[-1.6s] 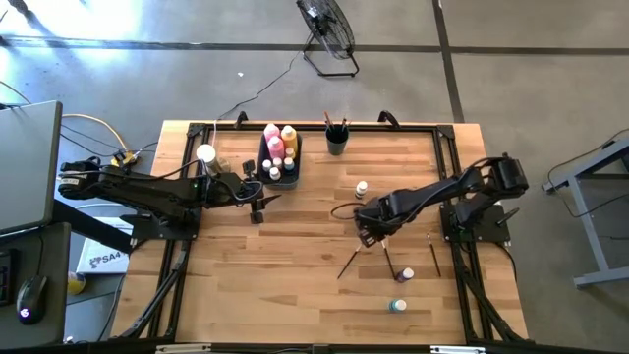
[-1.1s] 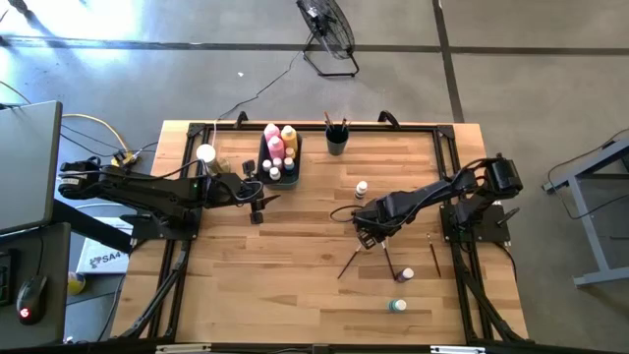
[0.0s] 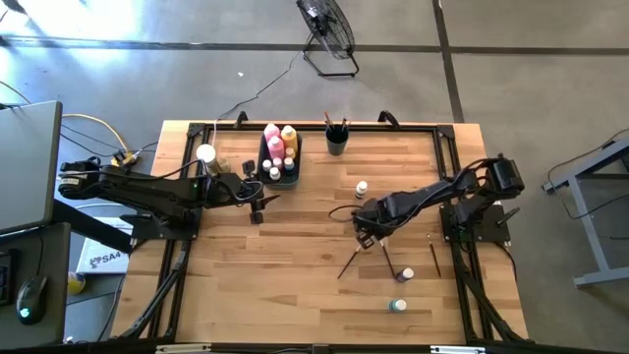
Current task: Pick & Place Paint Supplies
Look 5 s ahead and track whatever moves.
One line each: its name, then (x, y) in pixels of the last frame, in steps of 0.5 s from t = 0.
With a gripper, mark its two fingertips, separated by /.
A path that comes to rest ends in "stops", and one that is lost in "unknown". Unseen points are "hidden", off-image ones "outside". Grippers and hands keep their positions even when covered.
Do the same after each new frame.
thin dark paintbrush: (388, 259) (369, 236) (352, 207) (340, 157) (338, 142) hidden hidden hidden hidden hidden (338, 134)
robot's right gripper: (378, 231)/(378, 231) (364, 220)/(364, 220) (343, 181)/(343, 181) (343, 136)/(343, 135) (341, 114)/(341, 114) (342, 108)/(342, 108) (345, 108)/(345, 108) (343, 116)/(343, 116) (339, 120)/(339, 120) (337, 120)/(342, 118) (343, 114)/(351, 110)

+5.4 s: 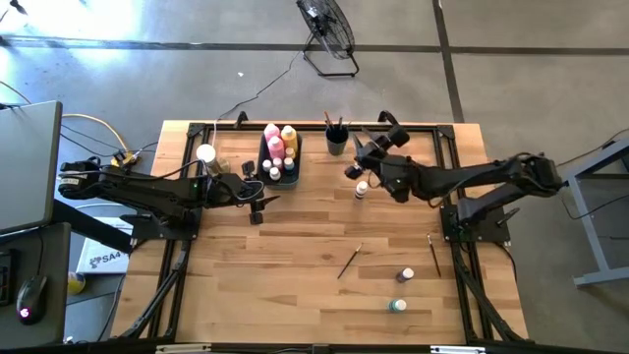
small white-capped paint bottle: (361, 190) (361, 190) (361, 190) (361, 190) (361, 190) (361, 190) hidden hidden hidden hidden (348, 186)
robot's right gripper: (355, 136)/(362, 130) (368, 171)/(372, 165) (368, 198)/(372, 193) (368, 186)/(373, 183) (364, 193)/(373, 186) (361, 194)/(372, 187) (356, 191)/(365, 184) (355, 190)/(364, 183) (357, 188)/(362, 184) (357, 189)/(362, 184) (345, 187)/(350, 183)

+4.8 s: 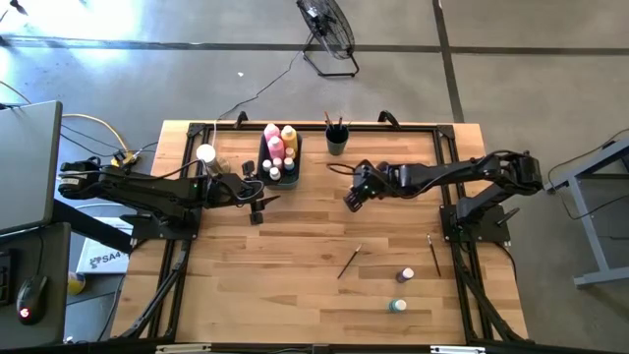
small white-capped paint bottle: (355, 187) (337, 186) (326, 190) (320, 194) (315, 197) stops
robot's right gripper: (351, 189)/(356, 184) (336, 183)/(340, 178) (327, 187)/(331, 182) (309, 194)/(312, 188) (309, 199)/(312, 193) (310, 200)/(313, 193) (309, 203)/(314, 193) (311, 207)/(315, 194) (338, 200)/(341, 186) (356, 192)/(357, 185) (359, 191)/(359, 191)

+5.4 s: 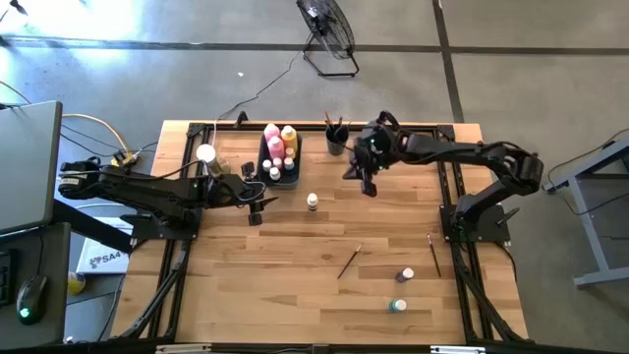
robot's right gripper: (343, 178)/(343, 178) (341, 173)/(341, 173) (369, 165)/(369, 165) (378, 159)/(378, 159) stops

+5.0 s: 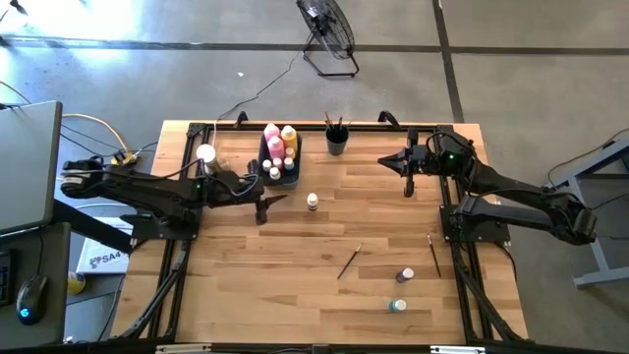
robot's left gripper: (285, 183)/(287, 194) (288, 181)/(290, 193) (299, 182)/(300, 193) (300, 182)/(302, 195) (306, 186)/(308, 204) (315, 188)/(316, 205) stops

